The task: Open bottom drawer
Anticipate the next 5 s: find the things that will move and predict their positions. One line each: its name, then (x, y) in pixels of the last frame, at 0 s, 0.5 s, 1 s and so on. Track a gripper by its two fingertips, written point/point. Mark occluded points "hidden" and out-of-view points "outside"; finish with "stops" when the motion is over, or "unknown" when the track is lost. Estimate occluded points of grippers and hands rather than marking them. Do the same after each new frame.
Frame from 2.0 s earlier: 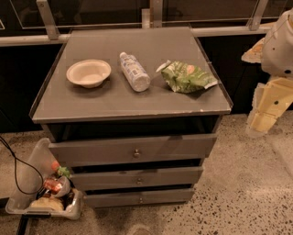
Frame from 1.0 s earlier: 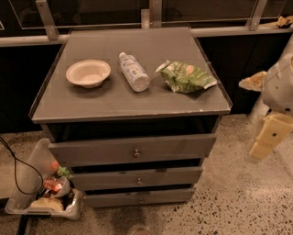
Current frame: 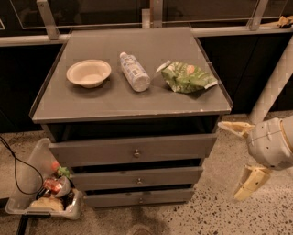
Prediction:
robot gripper: (218, 124)/(234, 200) (213, 132)/(226, 205) (200, 151)/(205, 213) (201, 158)/(199, 214) (197, 161)/(194, 214) (191, 161)/(188, 213) (183, 169)/(182, 218) (181, 170)/(180, 218) (178, 174)/(179, 221) (177, 179)/(180, 224) (177, 182)/(180, 225)

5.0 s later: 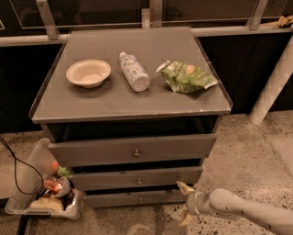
robot gripper: (177, 182)/(180, 225) (174, 184)/(178, 224) (173, 185)/(178, 226) (173, 188)/(178, 230) (172, 196)/(179, 233) (173, 193)/(176, 233) (179, 186)/(179, 225) (178, 186)/(178, 223) (177, 184)/(173, 217) (177, 184)/(172, 215) (176, 185)/(172, 206)

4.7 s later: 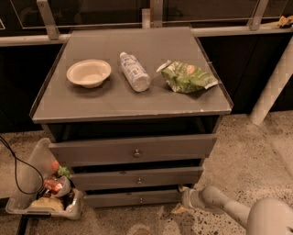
gray wooden drawer with knob: (139, 197) (139, 198) (139, 199) (138, 199) (138, 200) (139, 200) (139, 201) (139, 202) (139, 203) (139, 204) (139, 206)
robot gripper: (177, 185)/(172, 212) (175, 186)/(172, 202) (174, 187)/(172, 200) (174, 188)/(171, 201) (173, 190)/(171, 202) (174, 190)/(172, 203) (174, 192)/(172, 205) (174, 194)/(172, 206) (174, 196)/(172, 209) (174, 199)/(172, 212) (174, 202)/(172, 215)

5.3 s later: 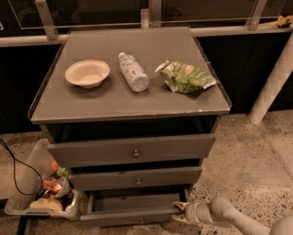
gray wooden drawer with knob: (138, 207) (139, 207) (139, 207) (139, 207) (139, 208) (139, 209) (139, 211) (139, 212) stops
robot gripper: (173, 203)/(172, 216) (173, 204)/(172, 216) (173, 204)/(172, 216) (173, 203)/(173, 222) (174, 201)/(176, 233) (176, 207)/(175, 227) (176, 212)/(175, 225) (176, 215)/(176, 227) (176, 216)/(176, 229) (176, 220)/(176, 232) (177, 220)/(177, 232)

